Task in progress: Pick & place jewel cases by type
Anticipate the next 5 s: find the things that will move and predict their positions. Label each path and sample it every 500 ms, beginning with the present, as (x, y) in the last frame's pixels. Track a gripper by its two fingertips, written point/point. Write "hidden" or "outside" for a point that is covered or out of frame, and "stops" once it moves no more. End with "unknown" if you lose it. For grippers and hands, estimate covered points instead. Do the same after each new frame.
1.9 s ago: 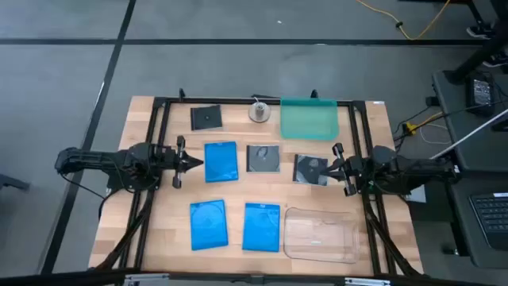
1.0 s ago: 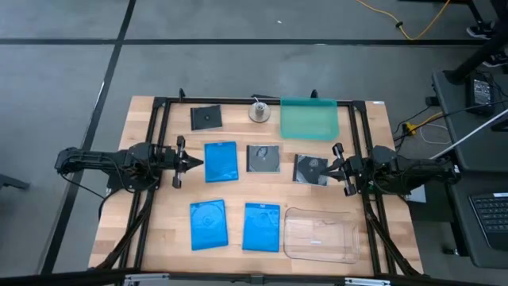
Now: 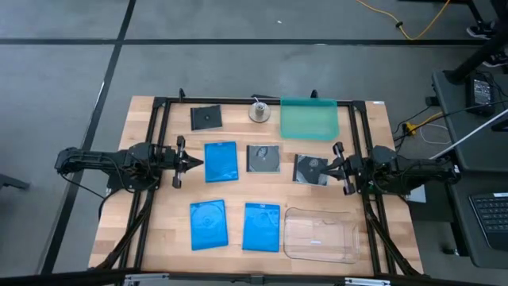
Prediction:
robot's left gripper: (205, 163)/(205, 163) (205, 163)/(205, 163) (204, 157)/(204, 157) (182, 120)/(182, 120) (172, 104)/(173, 105) (183, 131)/(187, 134) (198, 150)/(204, 153) (200, 156)/(207, 159) (200, 158)/(207, 161) (205, 161)/(212, 164) (210, 157)/(217, 159)
robot's right gripper: (319, 172)/(319, 171) (323, 163)/(323, 162) (324, 141)/(324, 140) (281, 117)/(282, 116) (245, 120)/(245, 120) (244, 141)/(244, 141) (245, 155)/(245, 155) (242, 154)/(242, 154) (240, 158)/(240, 158) stops

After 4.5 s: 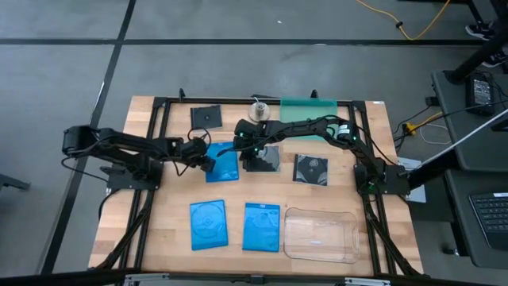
blue Blu-ray case: (221, 161) (222, 161) (222, 161) (222, 157) (220, 137) (216, 117) (217, 108) (226, 98) (229, 90) (228, 85) (227, 82)
robot's left gripper: (205, 161)/(212, 164) (210, 157)/(217, 159) (217, 154)/(223, 155) (217, 157)/(220, 157) (217, 139)/(218, 139) (210, 116)/(210, 116) (209, 107)/(210, 108) (220, 92)/(220, 93) (220, 90)/(220, 92) (217, 86)/(217, 88) (216, 84)/(216, 85)
robot's right gripper: (240, 160)/(240, 160) (240, 160)/(240, 160) (237, 159)/(237, 159) (238, 159)/(238, 158) (239, 134)/(239, 134) (250, 109)/(250, 109) (269, 104)/(269, 104) (281, 100)/(281, 100) stops

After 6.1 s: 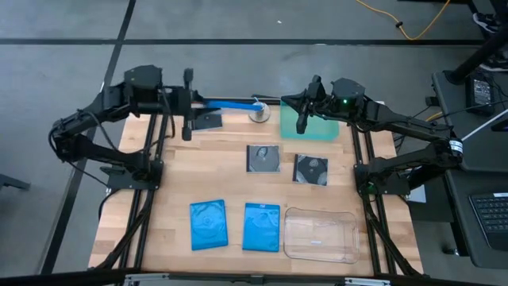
blue Blu-ray case: (233, 106) (230, 110) (227, 115) (226, 120) (234, 120) (238, 120) (239, 119) (251, 116) (283, 98) (295, 100) (306, 102)
robot's left gripper: (221, 108)/(221, 110) (222, 116)/(222, 116) (220, 111)/(220, 111) (220, 116)/(221, 117) (232, 117)/(232, 118) (234, 116)/(234, 117) (234, 115)/(234, 117) (216, 107)/(217, 112) (199, 93)/(202, 100) stops
robot's right gripper: (281, 98)/(281, 98) (279, 104)/(279, 104) (278, 110)/(278, 108) (279, 109)/(281, 99) (262, 108)/(263, 97) (251, 117)/(250, 108) (250, 114)/(249, 112) (259, 108)/(259, 107) (293, 92)/(295, 91) (326, 82)/(328, 82) (315, 98)/(316, 99)

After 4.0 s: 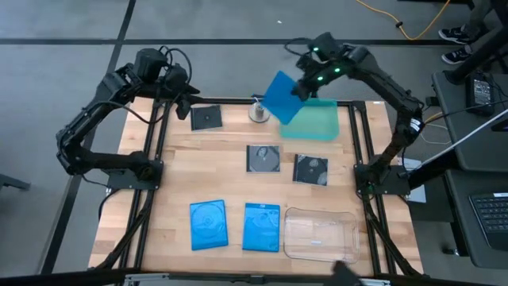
blue Blu-ray case: (283, 98) (295, 100) (306, 102) (304, 108) (299, 113) (299, 116) (304, 122) stops
blue Blu-ray case: (209, 225) (209, 225) (209, 225) (209, 225) (209, 225) (209, 225) (209, 225) (209, 225) (209, 225) (216, 203) (214, 171)
robot's left gripper: (199, 93)/(202, 100) (198, 91)/(202, 98) (198, 90)/(201, 97) (201, 90)/(204, 96) (203, 91)/(206, 96) (203, 91)/(206, 97) (201, 139)/(201, 143) (196, 191)/(196, 191) (205, 214)/(205, 214) (210, 195)/(210, 195) (203, 164)/(203, 164)
robot's right gripper: (293, 92)/(295, 91) (326, 82)/(328, 82) (315, 98)/(316, 99) (313, 107)/(315, 107) (306, 111)/(308, 112) (310, 107)/(316, 107) (299, 99)/(305, 94) (279, 120)/(279, 119) (277, 114)/(277, 114) (277, 118)/(277, 118) (270, 139)/(270, 138)

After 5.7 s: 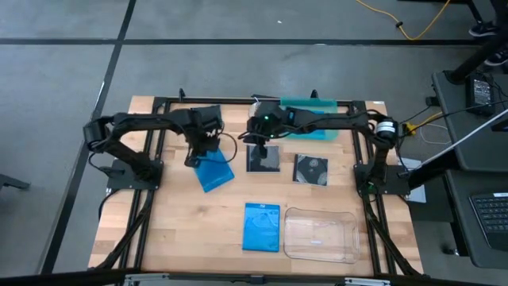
blue Blu-ray case: (212, 168) (212, 168) (212, 168) (214, 168) (220, 167) (226, 166) stops
robot's left gripper: (205, 156)/(205, 156) (196, 162)/(197, 163) (193, 170)/(201, 172) (195, 172)/(203, 172) (204, 166)/(212, 165) stops
robot's right gripper: (243, 140)/(243, 140) (242, 149)/(242, 149) (237, 155)/(237, 155) (237, 157)/(237, 157) (235, 157)/(235, 157) (233, 155)/(233, 155) (244, 155)/(244, 155) (245, 160)/(245, 160) (243, 158)/(243, 158) (251, 156)/(250, 156) (243, 150)/(243, 149)

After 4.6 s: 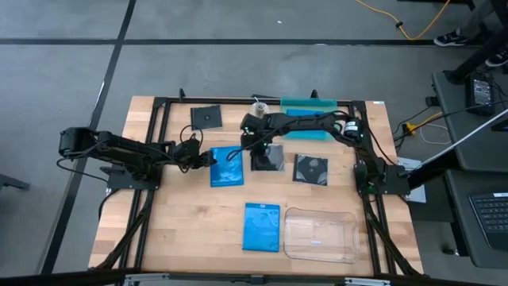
robot's left gripper: (207, 164)/(214, 163) (207, 164)/(214, 163) (208, 164)/(215, 163) (211, 161)/(217, 159) (213, 162)/(219, 161) (212, 161)/(219, 161) (212, 161)/(219, 160) (222, 150)/(227, 149) (220, 156)/(226, 156) (205, 178)/(213, 178) (194, 176)/(203, 175)
robot's right gripper: (250, 154)/(250, 154) (244, 152)/(244, 152) (245, 160)/(245, 160) (242, 160)/(242, 160) stops

